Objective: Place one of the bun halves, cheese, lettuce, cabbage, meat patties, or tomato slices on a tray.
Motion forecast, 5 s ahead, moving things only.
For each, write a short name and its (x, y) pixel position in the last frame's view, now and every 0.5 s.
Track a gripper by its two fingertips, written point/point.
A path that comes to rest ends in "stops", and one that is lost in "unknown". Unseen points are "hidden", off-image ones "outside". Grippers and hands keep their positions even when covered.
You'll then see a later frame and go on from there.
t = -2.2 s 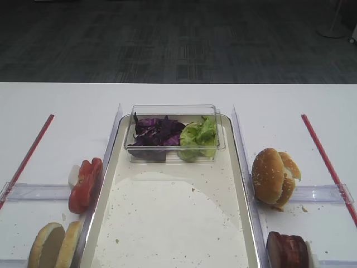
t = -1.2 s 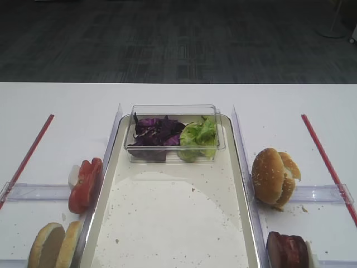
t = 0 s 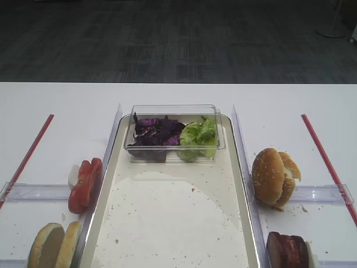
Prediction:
robot's left gripper: outside outside outside outside outside outside/(42, 238) (45, 244)/(91, 245) (56, 236)/(99, 237) (64, 236)/(103, 238) (56, 256)/(91, 257) (65, 252)/(80, 253)

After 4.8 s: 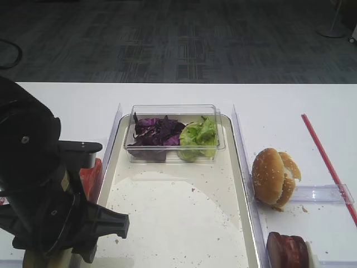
plain bun half: (65, 250) (64, 250) (64, 250) (67, 242) (78, 201) (96, 188) (114, 174) (141, 170) (170, 170) (181, 191) (176, 205)
robot's left gripper: (60, 253)/(87, 254) (68, 251)/(75, 251) (68, 251)/(73, 252) (72, 229)/(77, 229) (80, 186)/(84, 186) (68, 169)/(72, 169) (107, 163)/(111, 162) (173, 139)/(177, 138) (180, 152)/(183, 150) (186, 184)/(189, 183) (166, 195)/(197, 183)

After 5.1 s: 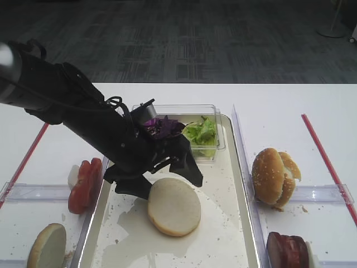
robot's left gripper: (163, 197)/(195, 184) (162, 197)/(195, 185) (153, 190)/(185, 178) (155, 172)/(188, 159) (152, 138)/(189, 117) (86, 162)/(129, 155) (35, 171)/(82, 176) outside/(45, 157) outside outside outside

